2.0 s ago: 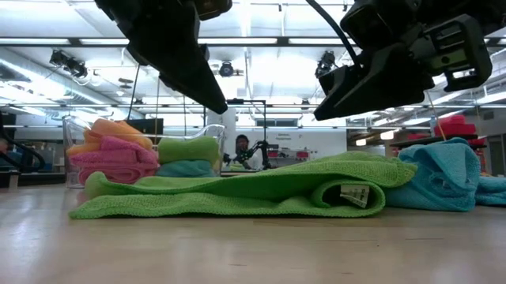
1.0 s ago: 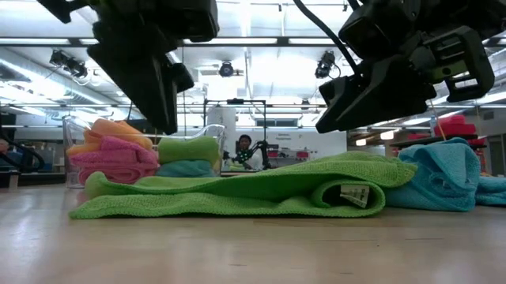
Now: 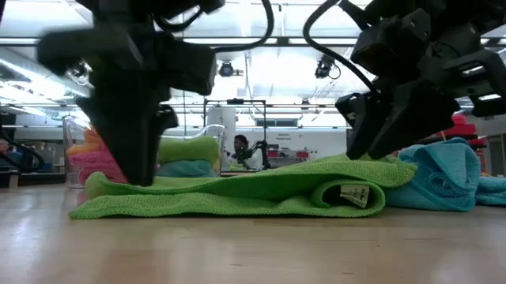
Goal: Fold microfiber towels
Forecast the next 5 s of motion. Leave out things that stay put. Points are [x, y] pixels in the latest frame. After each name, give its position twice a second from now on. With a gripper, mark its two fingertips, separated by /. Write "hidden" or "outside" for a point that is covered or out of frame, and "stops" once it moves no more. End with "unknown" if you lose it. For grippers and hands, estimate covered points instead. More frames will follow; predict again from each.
green microfiber towel with white tag: [249, 191] [249, 191] [225, 195] [184, 202] [176, 204] stops
robot's left gripper: [143, 186]/[133, 184] [172, 152]/[164, 149] [131, 207]/[123, 211] [32, 209]/[14, 209] [168, 181]/[164, 184] [169, 180]/[164, 182] [132, 165]/[116, 163] [98, 159]/[61, 152] [206, 117]/[188, 106] [210, 150]/[195, 155] [199, 185]/[182, 199]
robot's right gripper: [370, 157]/[349, 157] [367, 136]/[346, 138] [373, 139]/[352, 142] [373, 139]/[351, 142] [383, 131]/[350, 132] [413, 122]/[367, 126] [393, 96]/[356, 108] [394, 94]/[357, 105] [388, 96]/[353, 107] stops

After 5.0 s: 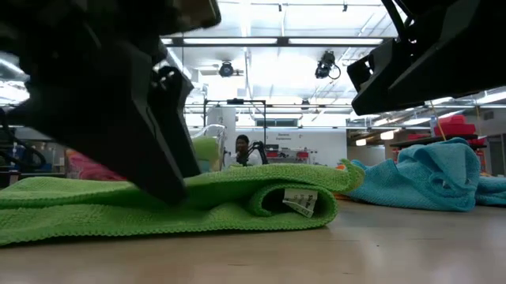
green microfiber towel with white tag: [176, 204] [176, 202] [172, 200] [168, 179] [159, 187] [158, 193] [164, 196] [171, 196] [178, 196] [184, 198] [191, 200]
robot's left gripper: [199, 185]/[182, 199] [202, 183]/[192, 192] [204, 182]/[203, 183] [206, 130]/[206, 131] [191, 144]/[191, 146] [164, 155]/[163, 156] [148, 190]/[147, 193] [144, 205]/[142, 207] stops
robot's right gripper: [389, 99]/[354, 110] [389, 99]/[354, 110] [390, 99]/[354, 110] [390, 99]/[355, 110] [365, 128]/[331, 132] [255, 188]/[242, 177] [282, 218]/[269, 205] [307, 220]/[297, 212] [339, 188]/[332, 185] [424, 217]/[406, 209] [448, 202]/[423, 194]

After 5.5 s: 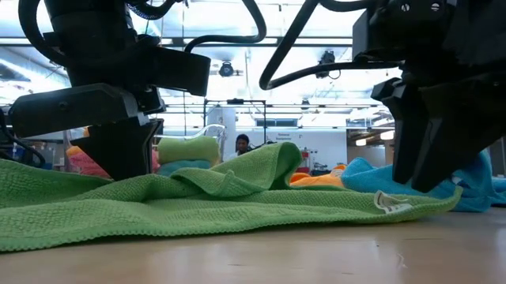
green microfiber towel with white tag: [198, 202] [198, 202] [198, 202] [198, 202] [198, 203] [198, 204] [198, 204] [198, 203] [198, 202] [194, 195] [194, 189]
robot's left gripper: [142, 208]/[141, 210] [142, 208]/[140, 211] [143, 207]/[141, 211] [143, 207]/[141, 211] [147, 206]/[145, 210] [147, 206]/[144, 210] [148, 205]/[145, 210] [145, 206]/[142, 211] [145, 204]/[142, 209] [155, 153]/[145, 156] [80, 152]/[28, 152]
robot's right gripper: [421, 190]/[401, 181] [397, 164]/[379, 159] [363, 144]/[345, 140] [290, 130]/[278, 129] [225, 177]/[218, 169] [222, 196]/[218, 188] [225, 178]/[220, 166] [235, 196]/[230, 186] [243, 195]/[240, 192] [276, 147]/[273, 145] [297, 109]/[294, 109]

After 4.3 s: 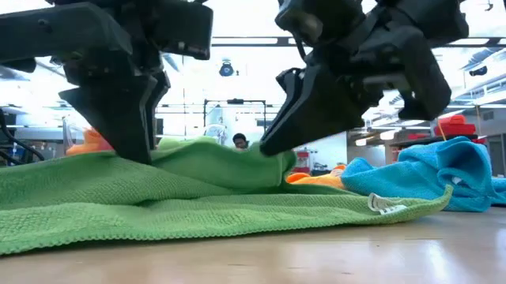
green microfiber towel with white tag: [194, 198] [194, 191] [194, 185] [195, 188] [196, 188] [198, 179] [200, 178] [203, 180] [208, 183] [208, 206] [208, 215]
robot's left gripper: [151, 170]/[146, 174] [127, 122]/[97, 120] [32, 233]/outside outside outside outside outside outside outside outside [21, 161]/outside
robot's right gripper: [263, 152]/[261, 151] [289, 122]/[286, 121] [300, 112]/[298, 112] [312, 117]/[310, 117] [323, 109]/[320, 109] [336, 68]/[332, 69] [345, 66]/[340, 68] [362, 61]/[355, 65] [383, 67]/[371, 73] [402, 67]/[366, 86] [390, 70]/[357, 88]

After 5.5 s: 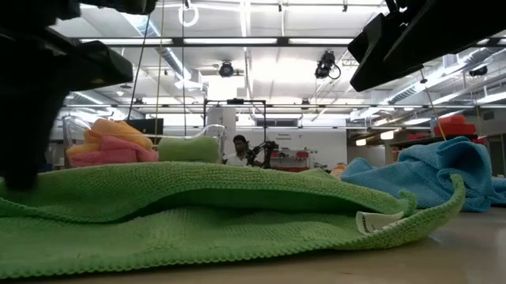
green microfiber towel with white tag: [208, 215] [207, 218] [206, 220] [203, 224] [204, 227] [204, 228] [206, 230] [208, 232] [208, 232] [208, 232] [204, 230]
robot's left gripper: [7, 193]/outside outside outside outside outside outside outside outside outside outside [35, 179]/outside
robot's right gripper: [388, 68]/[355, 86] [383, 69]/[352, 87] [382, 69]/[351, 87] [382, 69]/[351, 87] [382, 69]/[351, 87] [382, 69]/[351, 87] [384, 81]/[354, 96] [390, 124]/[355, 128] [356, 143]/[321, 142] [375, 143]/[319, 144] [383, 228]/[305, 193]

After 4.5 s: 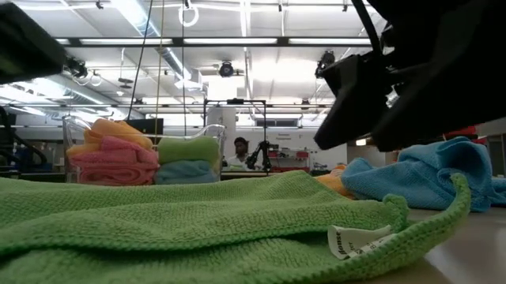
green microfiber towel with white tag: [208, 232] [204, 230] [198, 227] [186, 224] [186, 224] [186, 224] [182, 225] [162, 225] [147, 226] [132, 227] [122, 227]
robot's left gripper: outside [35, 179]/outside [13, 181]/outside [17, 175]/outside outside [78, 167]/[31, 175] outside [57, 189]/outside [236, 178]/[232, 186] [181, 203]/[180, 210] [139, 174]/[138, 177]
robot's right gripper: [375, 143]/[319, 144] [383, 228]/[305, 193] [407, 225]/[351, 195] [375, 195]/[346, 175] [388, 148]/[356, 136] [390, 138]/[345, 137] [388, 209]/[343, 187] [377, 188]/[339, 176] [401, 119]/[354, 122] [394, 119]/[351, 121] [388, 119]/[347, 122]

